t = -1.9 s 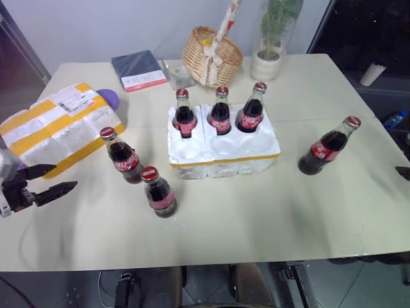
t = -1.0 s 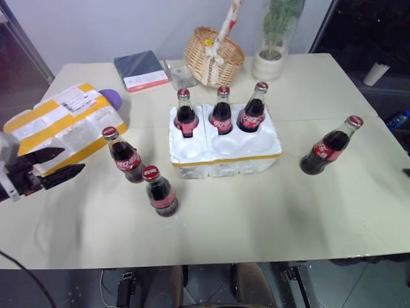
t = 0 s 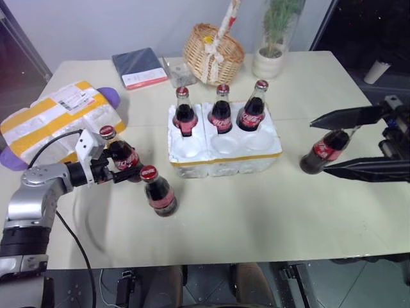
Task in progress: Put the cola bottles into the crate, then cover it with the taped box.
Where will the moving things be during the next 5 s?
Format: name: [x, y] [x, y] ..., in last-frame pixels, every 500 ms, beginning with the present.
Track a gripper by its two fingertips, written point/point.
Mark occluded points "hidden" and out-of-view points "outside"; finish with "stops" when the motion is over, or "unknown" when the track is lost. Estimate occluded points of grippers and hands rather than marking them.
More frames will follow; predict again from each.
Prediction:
glass cola bottle: [124, 157] [120, 153] [158, 98] [212, 90] [226, 114] [226, 131] [225, 135] stops
glass cola bottle: [160, 193] [160, 193] [160, 193] [160, 193] [160, 193] [160, 193] [160, 193] [160, 193] [160, 193] [162, 190] [134, 125]
left gripper: [142, 168]/[127, 150] [143, 163]/[130, 150] [181, 121]/[168, 101] [227, 114]/[218, 94] [238, 136]/[229, 115] [226, 132]/[225, 108] [159, 133]/[162, 106] [130, 188]/[134, 155] [157, 205]/[154, 172] [175, 204]/[167, 179] [155, 144]/[147, 122]
right gripper: [322, 169]/[309, 125] [317, 170]/[305, 128] [305, 171]/[301, 131] [309, 169]/[315, 132] [316, 162]/[331, 128] [310, 156]/[323, 122] [284, 165]/[292, 131] [264, 170]/[266, 135] [262, 170]/[262, 135] [266, 163]/[268, 129] [271, 167]/[274, 133]

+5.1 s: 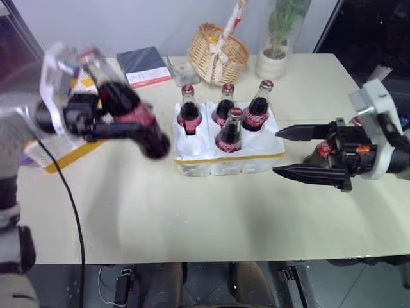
glass cola bottle: [127, 108] [183, 127] [186, 139] stops
glass cola bottle: [327, 148] [327, 148] [327, 148] [327, 148] [327, 148] [331, 143] [319, 104] [292, 94] [272, 118] [264, 133] [262, 133]
left gripper: [149, 129]/[141, 107] [192, 144]/[186, 121] [192, 148]/[190, 120] [160, 180]/[167, 142] [190, 176]/[190, 142] [195, 173]/[193, 139] [192, 170]/[187, 137] [189, 165]/[181, 133] [187, 161]/[179, 129] [168, 159]/[157, 129] [96, 154]/[71, 131]
right gripper: [272, 169]/[275, 134] [274, 169]/[279, 136] [281, 166]/[291, 135] [322, 176]/[346, 164] [327, 153]/[352, 152] [312, 142]/[333, 138] [293, 108]/[313, 102] [264, 100]/[284, 94] [248, 126]/[268, 115] [250, 131]/[268, 111] [295, 122]/[309, 95]

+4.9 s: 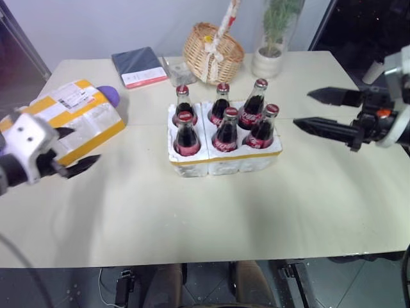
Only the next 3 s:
foam box with yellow tape: [62, 128] [65, 124] [69, 121] [73, 102] [125, 61] [223, 70] [231, 99]
left gripper: [101, 155]/[75, 130] [75, 151]/[53, 134] [48, 147]/[31, 138] [38, 132]/[21, 122] [75, 94]/[59, 78] [153, 82]/[143, 62] [166, 101]/[163, 77]
right gripper: [293, 121]/[307, 94] [302, 125]/[318, 99] [312, 128]/[329, 103] [321, 132]/[339, 108] [322, 141]/[338, 115] [314, 136]/[330, 114] [311, 129]/[328, 109]

